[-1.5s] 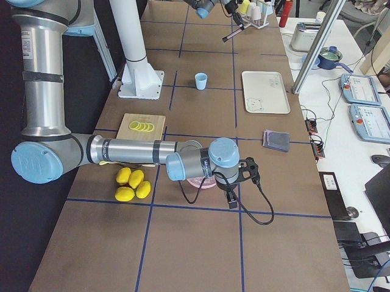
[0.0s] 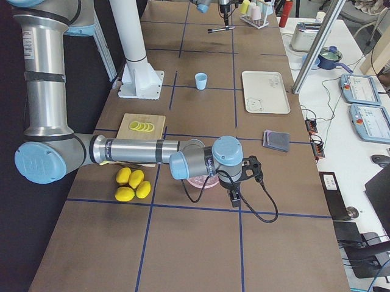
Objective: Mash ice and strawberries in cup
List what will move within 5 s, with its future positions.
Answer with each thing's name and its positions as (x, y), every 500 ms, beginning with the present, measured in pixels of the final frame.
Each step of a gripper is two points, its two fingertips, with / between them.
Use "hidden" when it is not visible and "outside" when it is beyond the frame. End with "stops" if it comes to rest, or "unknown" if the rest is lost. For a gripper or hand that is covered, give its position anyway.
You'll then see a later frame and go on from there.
metal muddler with black tip: (221, 29) (218, 23) (216, 23) (214, 23) (214, 23) (214, 23) (213, 23) (213, 24) stops
robot's left gripper: (228, 28)/(228, 29) (224, 23)/(224, 25) (221, 23)/(221, 25) (220, 23)/(220, 25) (220, 24)/(220, 25) (219, 24)/(219, 26) (220, 24)/(219, 25) (219, 24)/(219, 26) (220, 23)/(219, 26) (220, 21)/(219, 27) (221, 15)/(219, 20)

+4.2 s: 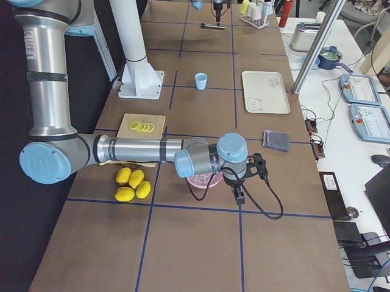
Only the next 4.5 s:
robot's left gripper: (220, 22)/(219, 27) (220, 21)/(218, 26) (223, 9)/(221, 14) outside/(222, 3) outside outside stops
robot's right gripper: (232, 179)/(238, 200) (233, 178)/(239, 199) (233, 177)/(240, 198) (232, 180)/(238, 201) (230, 182)/(236, 203) (229, 186)/(234, 207) (230, 182)/(233, 204) (228, 182)/(231, 204) stops

